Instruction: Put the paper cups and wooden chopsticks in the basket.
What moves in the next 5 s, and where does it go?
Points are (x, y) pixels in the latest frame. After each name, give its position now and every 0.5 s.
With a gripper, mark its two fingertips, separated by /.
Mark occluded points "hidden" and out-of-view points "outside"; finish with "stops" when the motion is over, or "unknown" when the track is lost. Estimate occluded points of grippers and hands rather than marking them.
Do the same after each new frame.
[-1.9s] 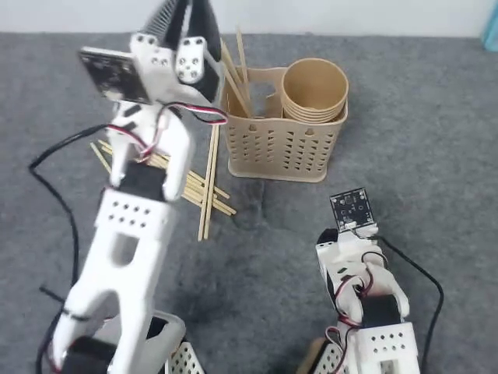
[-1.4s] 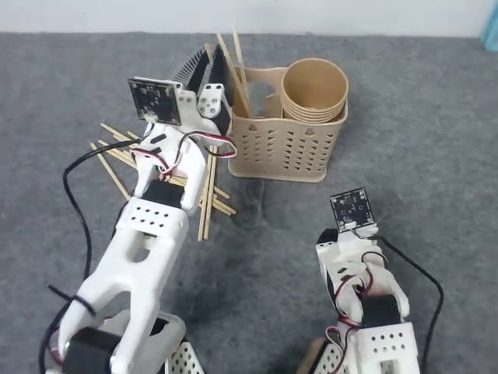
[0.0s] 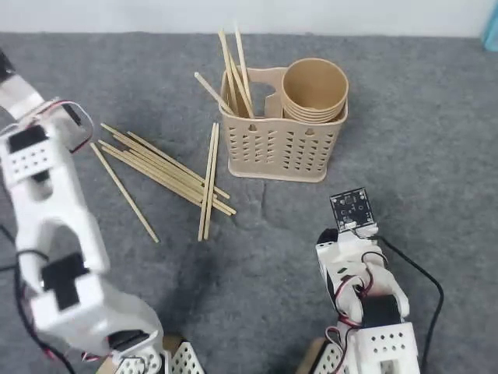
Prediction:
wooden chopstick: (124, 192) (124, 192) (124, 192) (118, 189) (100, 179) (102, 199) (130, 185) (158, 75) (215, 43) (244, 66) (241, 75)
left gripper: (48, 136)/(73, 119) (71, 149)/(91, 134) (88, 154)/(102, 144) (87, 149)/(94, 145) (68, 138)/(75, 134) (72, 143)/(79, 139) (112, 122)/(119, 120) (134, 35)/(142, 34) (195, 0)/(203, 0) (230, 2)/(238, 2) (199, 17)/(235, 19)

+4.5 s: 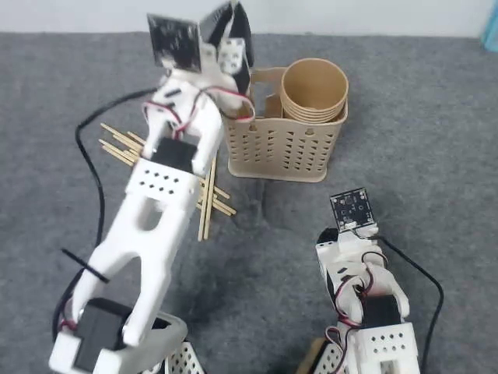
wooden chopstick: (244, 66) (241, 75) (240, 81) stops
left gripper: (230, 2)/(238, 2) (199, 17)/(235, 19) (141, 55)/(188, 52) (43, 129)/(78, 111) (70, 139)/(93, 120) (92, 136)/(115, 116) (100, 135)/(124, 115) (107, 132)/(116, 125) (98, 129)/(104, 124) (61, 122)/(68, 117) (50, 122)/(63, 112)

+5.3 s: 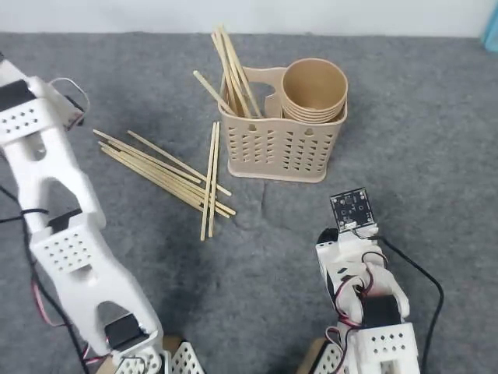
wooden chopstick: (147, 157) (147, 157) (147, 161) (142, 164) (114, 158) (82, 162) (84, 181) (104, 127) (146, 86) (205, 58) (238, 50)
wooden chopstick: (153, 171) (153, 171) (153, 173) (156, 179) (159, 189) stops
wooden chopstick: (174, 185) (174, 185) (174, 185) (175, 190) (174, 201) (172, 206) stops
wooden chopstick: (181, 183) (181, 183) (181, 185) (180, 189) (178, 194) stops
wooden chopstick: (161, 169) (161, 169) (160, 172) (159, 177) (158, 184) stops
left gripper: (57, 129)/(80, 110) (88, 137)/(120, 115) (93, 139)/(109, 127) (89, 137)/(95, 132) (59, 128)/(65, 123) (23, 124)/(28, 118) (19, 130)/(26, 125) (39, 92)/(47, 88) (85, 31)/(96, 29) (153, 3)/(164, 2) (204, 0)/(213, 0)

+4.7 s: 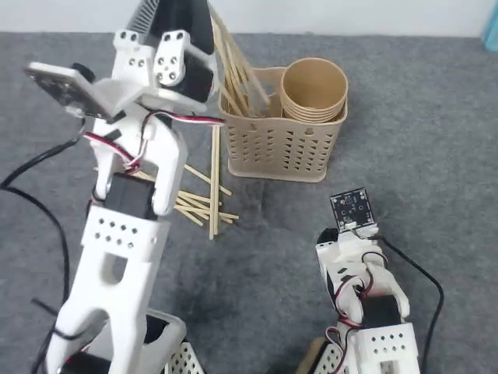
wooden chopstick: (230, 41) (244, 56) (254, 53) (247, 67) (239, 81) (233, 93) stops
left gripper: (184, 0)/(193, 0) (218, 0)/(226, 0) (234, 0)/(243, 0) (201, 24)/(233, 23) (168, 47)/(223, 46) (118, 76)/(195, 69) (87, 104)/(117, 94) (126, 139)/(149, 123) (132, 143)/(149, 130) (137, 139)/(143, 133) (133, 137)/(138, 132)

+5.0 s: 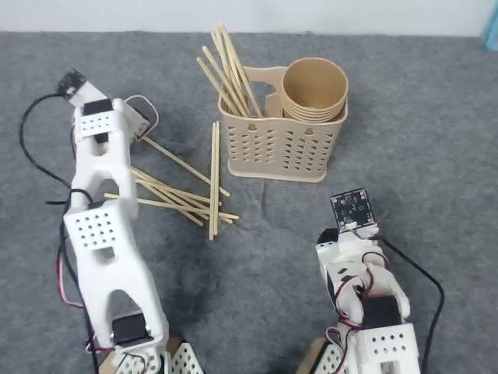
wooden chopstick: (180, 163) (173, 174) (155, 171) (141, 179) (131, 174) (121, 169) (144, 109) (197, 51) (256, 62) (247, 40) (232, 59)
wooden chopstick: (158, 186) (159, 190) (154, 195) (141, 206) stops
wooden chopstick: (172, 206) (170, 211) (168, 215) (157, 232) stops
wooden chopstick: (153, 189) (153, 189) (152, 191) (145, 197) stops
left gripper: (133, 137)/(138, 132) (126, 138)/(132, 133) (112, 129)/(117, 124) (102, 124)/(108, 120) (97, 116)/(104, 113) (92, 108)/(100, 105) (99, 67)/(109, 65) (129, 37)/(141, 35) (214, 34)/(223, 32) (202, 5)/(212, 4) (190, 21)/(200, 19)

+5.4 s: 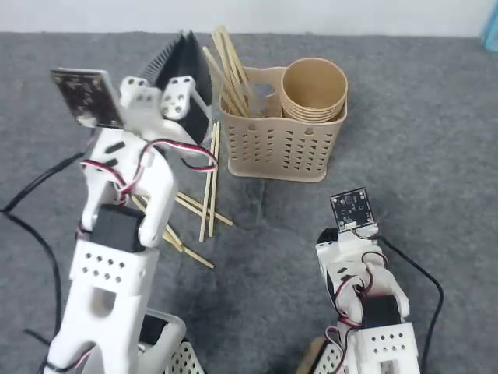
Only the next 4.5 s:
wooden chopstick: (219, 74) (230, 96) stops
wooden chopstick: (141, 206) (141, 206) (141, 206) (141, 206) (141, 206) (141, 206) (141, 206) (131, 196) (118, 183) (106, 171)
left gripper: (181, 34)/(191, 31) (195, 53)/(212, 52) (135, 64)/(176, 57) (90, 162)/(119, 149) (79, 207)/(104, 192) (87, 191)/(108, 175) (92, 171)/(111, 158) (80, 155)/(95, 145) (64, 141)/(74, 133) (48, 126)/(54, 122)

